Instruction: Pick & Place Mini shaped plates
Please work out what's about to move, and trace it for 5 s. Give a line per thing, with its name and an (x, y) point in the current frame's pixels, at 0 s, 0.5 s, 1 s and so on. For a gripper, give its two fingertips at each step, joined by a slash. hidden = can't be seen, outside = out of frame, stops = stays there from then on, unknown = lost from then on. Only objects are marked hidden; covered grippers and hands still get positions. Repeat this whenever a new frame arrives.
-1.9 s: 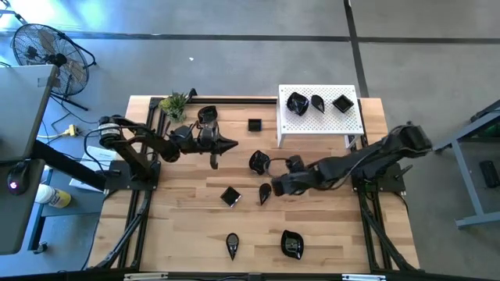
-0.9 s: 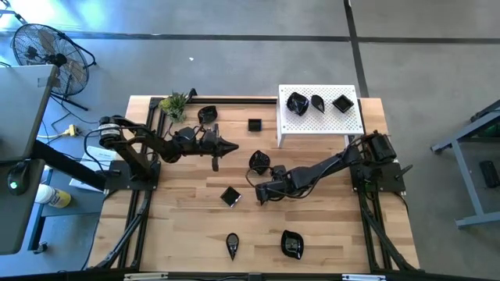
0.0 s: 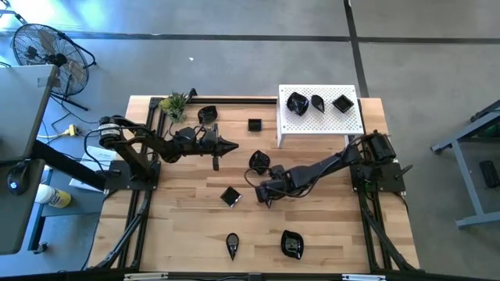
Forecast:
black teardrop mini plate: (268, 197) (276, 188) (315, 135) (322, 102) stops
robot's right gripper: (271, 191)/(272, 191) (279, 182)/(279, 182) (318, 131)/(318, 131) (326, 95)/(326, 95) (323, 95)/(323, 95) stops

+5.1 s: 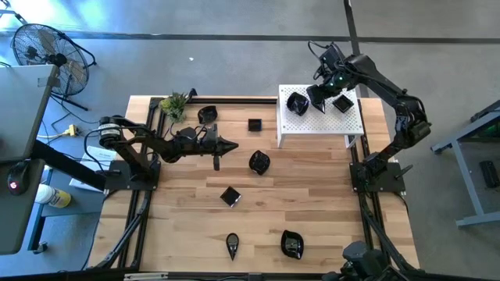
robot's left gripper: (238, 145)/(238, 145) (238, 145)/(238, 145) (238, 145)/(238, 145) (238, 146)/(238, 146) (238, 147)/(238, 148) (242, 140)/(242, 140) (246, 139)/(246, 139) (252, 147)/(252, 147) (243, 143)/(243, 143) stops
robot's right gripper: (321, 97)/(321, 97) (323, 96)/(323, 96) (322, 97)/(322, 97) (322, 95)/(322, 95) (302, 113)/(302, 113) (296, 135)/(296, 135) (294, 142)/(294, 142) (289, 152)/(289, 152) (271, 168)/(275, 164) (269, 164)/(274, 162) (267, 162)/(269, 161)

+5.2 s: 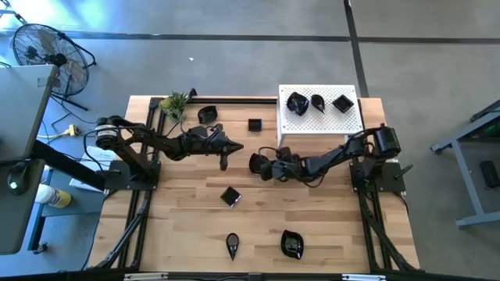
black leaf-shaped mini plate: (259, 164) (258, 166) (262, 163) (287, 114) (298, 101) stops
robot's right gripper: (267, 162)/(268, 162) (266, 162)/(266, 162) (270, 155)/(270, 155) (296, 109)/(296, 109) (310, 97)/(310, 97) (306, 97)/(307, 97) (304, 99)/(306, 99) (292, 119)/(292, 119) (278, 149)/(278, 149) (258, 174)/(258, 174) (246, 192)/(246, 192)

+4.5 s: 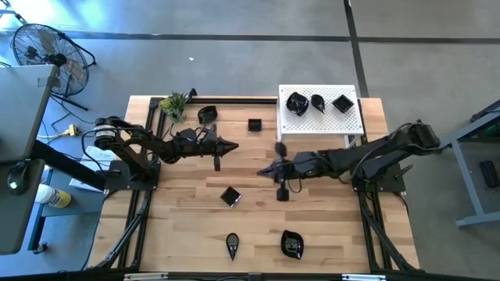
robot's left gripper: (239, 145)/(239, 145) (239, 146)/(239, 146) (239, 152)/(239, 152) (244, 176)/(244, 176) (243, 182)/(243, 182) (224, 182)/(227, 187) (222, 185)/(225, 190) (226, 190)/(227, 192) (229, 191)/(229, 192) (224, 190)/(227, 194) (223, 190)/(226, 194)
robot's right gripper: (258, 174)/(258, 174) (246, 192)/(246, 192) (249, 202)/(248, 202) (274, 190)/(274, 190) (283, 183)/(283, 183) stops

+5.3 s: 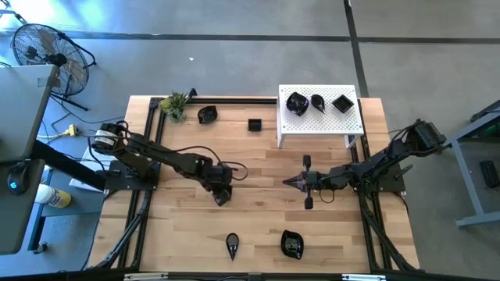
black square mini plate: (223, 193) (223, 193) (224, 193) (224, 193) (224, 194) (224, 194) (224, 194) (224, 194) (229, 196) (262, 189) (274, 176)
robot's left gripper: (221, 190)/(224, 194) (215, 186)/(218, 191) (216, 190)/(218, 192) (220, 190)/(222, 192) (223, 191)/(225, 194) (227, 191)/(227, 191) (228, 183)/(228, 189) (227, 186)/(227, 191) (226, 189)/(226, 189) (258, 182)/(258, 182) (270, 172)/(270, 172)

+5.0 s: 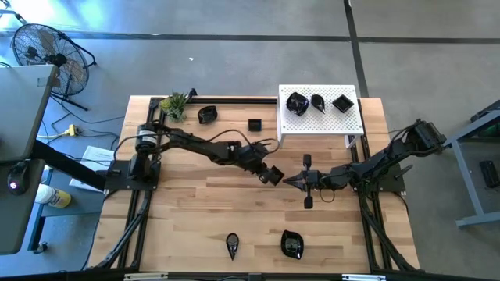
black square mini plate: (274, 176) (270, 181) (270, 181) (270, 181) (269, 182) (268, 184) (269, 186) (272, 187) (275, 189) (274, 200) (273, 209)
robot's left gripper: (270, 172)/(270, 172) (263, 176)/(265, 180) (256, 167)/(256, 168) (239, 162)/(239, 162) stops
robot's right gripper: (283, 182)/(283, 182) (283, 182)/(283, 182) (276, 178)/(276, 178) (269, 179)/(272, 176) (261, 183)/(265, 180) (267, 183)/(269, 181) (269, 186)/(269, 186) (285, 169)/(285, 169) (271, 189)/(273, 184) (269, 199)/(271, 192) (271, 202)/(273, 196)

